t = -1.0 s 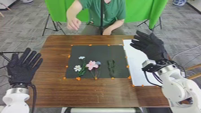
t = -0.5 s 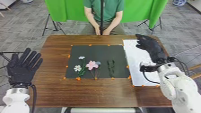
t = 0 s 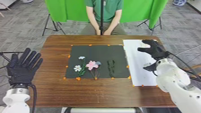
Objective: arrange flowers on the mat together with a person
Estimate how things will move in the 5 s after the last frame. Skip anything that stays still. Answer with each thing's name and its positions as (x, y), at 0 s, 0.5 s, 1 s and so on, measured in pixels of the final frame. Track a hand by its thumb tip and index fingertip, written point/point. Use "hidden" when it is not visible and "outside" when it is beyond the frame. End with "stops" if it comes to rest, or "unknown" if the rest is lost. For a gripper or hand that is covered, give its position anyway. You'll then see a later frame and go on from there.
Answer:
left robot hand: (14, 54)/(28, 48) (18, 55)/(32, 50) (19, 56)/(32, 51) (18, 56)/(32, 51) (18, 56)/(31, 50) (17, 55)/(31, 49) (17, 54)/(31, 49) (17, 56)/(31, 50) (14, 60)/(27, 54) (18, 57)/(30, 52) (20, 55)/(33, 51)
right robot hand: (138, 49)/(142, 41) (147, 49)/(152, 39) (150, 52)/(153, 42) (155, 56)/(154, 50) (150, 53)/(148, 50) (136, 52)/(133, 48) (113, 57)/(110, 53) (111, 59)/(109, 55) (111, 61)/(109, 57) (111, 62)/(108, 58) (111, 58)/(108, 50)

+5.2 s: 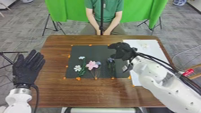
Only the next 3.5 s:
white flower with yellow centre: (145, 46) hidden hidden hidden (122, 62) (120, 66) (119, 68) (119, 68)
left robot hand: (21, 55)/(34, 50) (16, 54)/(30, 49) (13, 54)/(27, 49) (12, 54)/(26, 49) (12, 52)/(26, 48) (12, 51)/(26, 46) (12, 50)/(27, 46) (13, 49)/(28, 45)
right robot hand: (111, 56)/(108, 47) (129, 41)/(124, 35) (146, 34)/(134, 32) (151, 35)/(136, 33) (153, 36)/(137, 35) (154, 35)/(137, 35) (156, 34)/(138, 33) (157, 34)/(140, 32)
human hand on the left: (100, 32)/(100, 35) (100, 32)/(100, 35) (116, 27)/(117, 31) (136, 35)/(138, 37) (132, 52)/(132, 55) (122, 58)/(120, 62) (119, 39)/(117, 42) (119, 14)/(117, 18)

